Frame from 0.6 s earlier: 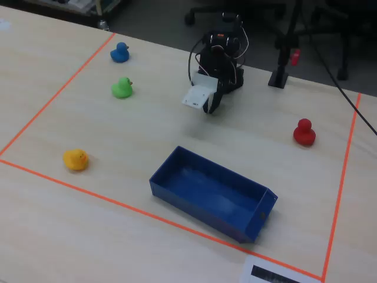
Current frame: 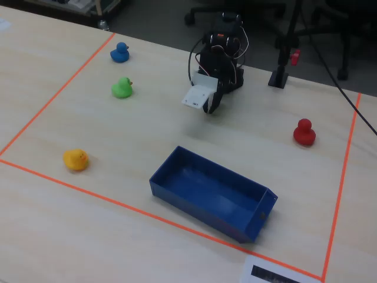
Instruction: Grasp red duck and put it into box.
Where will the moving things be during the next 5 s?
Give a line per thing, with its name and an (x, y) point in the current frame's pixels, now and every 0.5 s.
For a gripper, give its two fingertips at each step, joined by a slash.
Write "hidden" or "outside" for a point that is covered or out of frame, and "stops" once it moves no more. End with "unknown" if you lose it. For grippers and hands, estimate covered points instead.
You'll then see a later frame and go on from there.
gripper: (207, 114)/(207, 114) (207, 114)/(207, 114) (207, 114)/(207, 114) (207, 114)/(207, 114) (207, 114)/(207, 114) (207, 114)/(207, 114) (208, 114)/(209, 114) (200, 109)/(210, 113) (240, 103)/(264, 108) (280, 110)/(308, 113) (295, 114)/(322, 115)

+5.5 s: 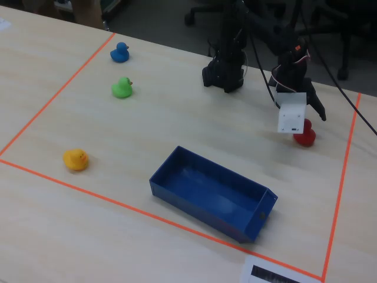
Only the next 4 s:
red duck: (305, 133) (303, 133) (272, 130) (225, 139) (218, 168) (224, 193) (195, 183) (183, 178) (179, 174)
gripper: (295, 124)/(322, 125) (291, 133)/(311, 134) (285, 131)/(289, 132) (210, 135)/(213, 135) (219, 166)/(222, 167) (218, 178)/(226, 181) (206, 144)/(206, 144) (209, 118)/(209, 118) (205, 113)/(205, 113)

